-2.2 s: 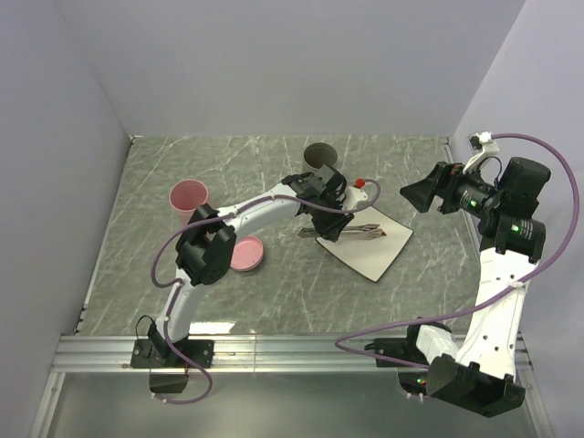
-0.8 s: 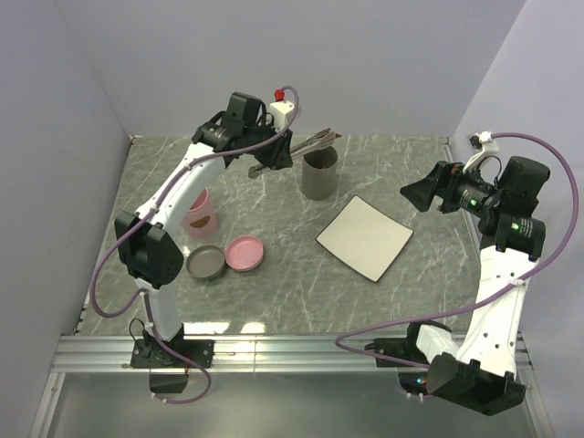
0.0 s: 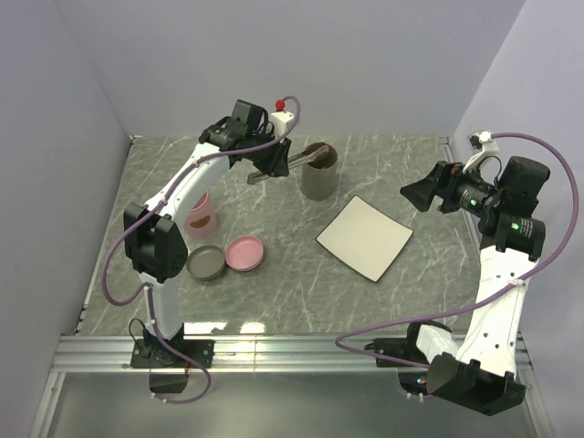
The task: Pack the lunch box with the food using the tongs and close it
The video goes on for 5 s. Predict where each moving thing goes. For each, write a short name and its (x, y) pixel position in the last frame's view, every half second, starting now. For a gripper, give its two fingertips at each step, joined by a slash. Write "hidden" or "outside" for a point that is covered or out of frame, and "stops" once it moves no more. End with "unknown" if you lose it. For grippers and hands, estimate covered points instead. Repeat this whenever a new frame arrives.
metal tongs: (290, 164) (293, 162) (320, 166) (351, 190) (358, 213) (362, 223) (363, 230) (363, 234) (361, 239) stops
small reddish food piece: (321, 156) (322, 168) (322, 168) hidden (322, 168) (322, 168) (322, 168) (322, 168) (322, 168) hidden (322, 168)
robot's left gripper: (282, 169)/(288, 173) (280, 169)/(290, 176) (312, 163)/(321, 173) (345, 194)/(355, 202) (351, 220)/(361, 227) (355, 226)/(367, 236) (353, 235)/(365, 245) (350, 234)/(368, 249) (348, 232)/(369, 251) (356, 191)/(378, 212) (289, 168)/(310, 192)
robot's right gripper: (403, 188)/(427, 185) (403, 188)/(427, 185) (406, 186)/(430, 186) (427, 175)/(452, 181) (430, 173)/(454, 179) (430, 173)/(454, 179) (430, 173)/(454, 179) (429, 173)/(453, 179) (429, 174)/(453, 179) (428, 175)/(453, 180) (415, 178)/(439, 180)

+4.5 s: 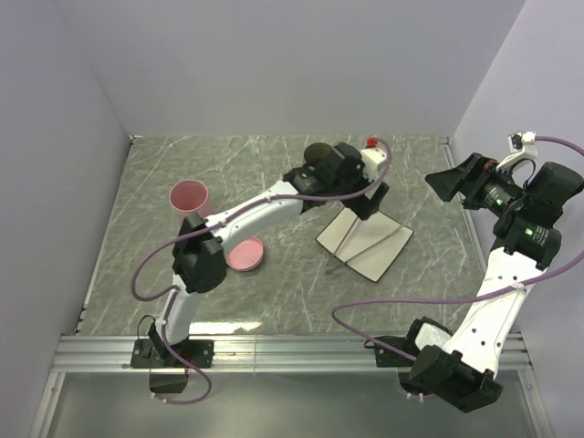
pink lid with brown strap: (245, 253) (245, 253) (245, 253) (245, 253) (245, 253) (245, 253) (245, 253) (258, 242) (272, 188) (294, 148) (322, 130)
robot's left gripper: (355, 188)/(377, 209) (285, 169)/(306, 194) (233, 187)/(254, 211) (188, 176)/(211, 185) (181, 177)/(200, 177) (185, 182)/(201, 182) (185, 183)/(202, 183) (183, 174)/(200, 178) (180, 161)/(201, 176) (233, 150)/(246, 179) (243, 161)/(249, 169)
robot's right gripper: (428, 175)/(453, 180) (410, 180)/(434, 180) (338, 218)/(356, 196) (273, 267)/(274, 237) (259, 276)/(253, 251) (259, 287)/(252, 264) (252, 275)/(250, 269) (249, 260)/(249, 260) (272, 163)/(272, 163) (288, 151)/(288, 151) (323, 146)/(323, 146)

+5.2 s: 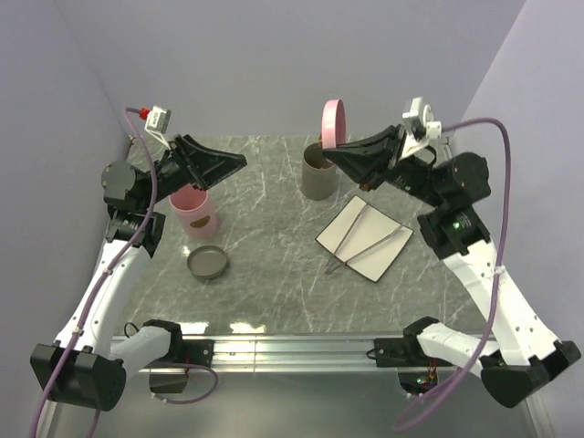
pink lid with brown strap: (333, 125) (312, 126) (298, 134) (294, 136) (291, 136) (280, 138) (244, 147) (220, 165) (197, 184) (187, 189) (190, 193)
robot's left gripper: (243, 156)/(244, 159) (263, 149)/(251, 146) (277, 142)/(270, 134) (284, 146)/(279, 139) (282, 140)/(282, 140) (270, 135)/(270, 135) (233, 145)/(234, 145) (203, 166)/(203, 166) (192, 186)/(193, 186) (185, 188)/(185, 188) (189, 193)/(189, 193)
robot's right gripper: (323, 147)/(323, 147) (296, 149)/(296, 149) (285, 158)/(285, 158) (277, 162)/(277, 162) (276, 160)/(277, 160) (274, 172)/(288, 151) (294, 174)/(320, 148) (337, 206)/(359, 189) (345, 231)/(362, 217) stops

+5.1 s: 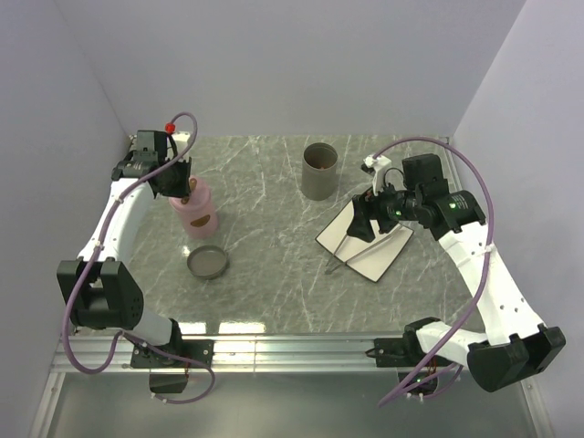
pink lid with brown strap: (191, 193) (190, 192) (189, 192) (189, 192) (190, 193) (190, 193) (192, 193) (202, 194) (227, 199) (251, 219) (278, 246)
pink cylindrical container: (194, 209) (194, 209) (194, 209) (194, 209) (194, 209) (194, 209) (196, 209) (206, 210) (229, 216) (252, 234) (279, 259)
robot's left gripper: (189, 193)/(189, 193) (187, 192)/(187, 192) (186, 191)/(187, 192) (186, 190)/(186, 190) (188, 193)/(188, 193) (188, 193)/(188, 193) (190, 193)/(190, 193) (199, 193)/(199, 193) (224, 199)/(224, 199) (252, 216)/(252, 216) (277, 247)/(277, 247)
robot's right gripper: (348, 232)/(366, 217) (348, 234)/(366, 219) (347, 236)/(365, 221) (347, 236)/(365, 221) (347, 238)/(365, 224) (348, 240)/(366, 225) (348, 240)/(366, 225) (348, 240)/(366, 225) (347, 240)/(365, 225) (332, 216)/(348, 205) (340, 199)/(358, 194)

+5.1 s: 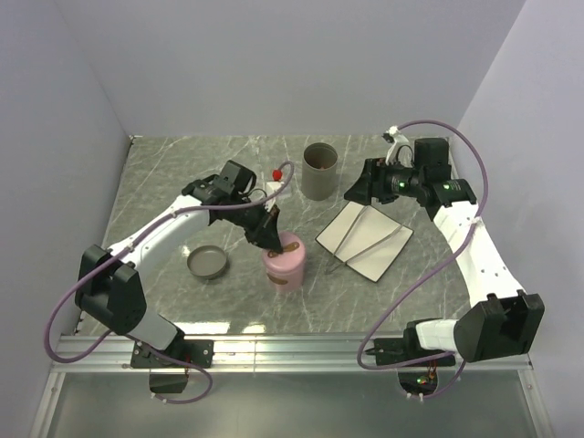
pink lid with brown strap: (284, 252) (301, 266) stops
pink cylindrical container: (285, 265) (301, 279) stops
grey lid with brown strap: (207, 262) (207, 262) (207, 262) (207, 262) (207, 262) (207, 262) (207, 262) (206, 262) (218, 228) (245, 180) (259, 161)
robot's left gripper: (281, 251)/(282, 252) (300, 267)/(301, 268) (295, 261)/(298, 267) (288, 247)/(295, 262) (230, 221)/(242, 235) (197, 261)/(207, 277) (199, 264)/(206, 278) (206, 276)/(208, 281) (224, 248)/(224, 249) (255, 187)/(255, 187) (255, 157)/(255, 157)
robot's right gripper: (345, 196)/(362, 192) (349, 193)/(366, 191) (349, 193)/(367, 191) (349, 194)/(367, 191) (351, 198)/(370, 193) (352, 201)/(373, 193) (352, 202)/(373, 194) (352, 202)/(373, 194) (350, 198)/(371, 190) (353, 168)/(376, 154) (351, 143)/(365, 127)

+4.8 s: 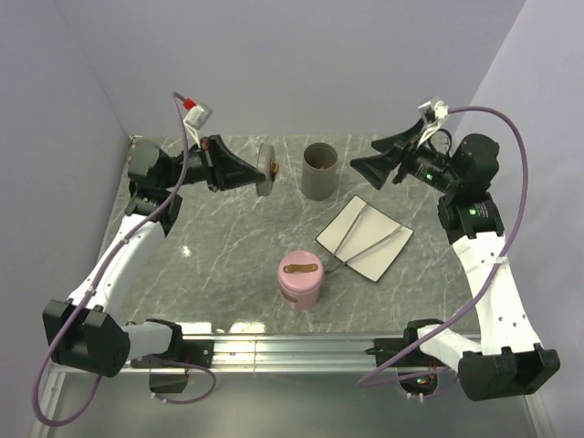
grey lid with brown strap: (266, 170) (245, 141) (244, 139) (243, 138) (242, 137) (239, 137) (267, 128) (305, 113) (324, 153) stops
robot's left gripper: (264, 174)/(264, 174) (235, 133)/(235, 133) (233, 127)/(232, 127) (233, 125)/(233, 125) (232, 125)/(232, 125) (232, 124)/(232, 124) (237, 134)/(226, 120) (228, 145)/(235, 134) (229, 154)/(241, 146) stops
robot's right gripper: (352, 160)/(371, 143) (333, 127)/(337, 115) (274, 131)/(275, 121) (256, 137)/(255, 126) (250, 140)/(249, 130) (245, 133)/(245, 132) (259, 131)/(259, 131) (310, 105)/(310, 105) (326, 152)/(326, 152) stops

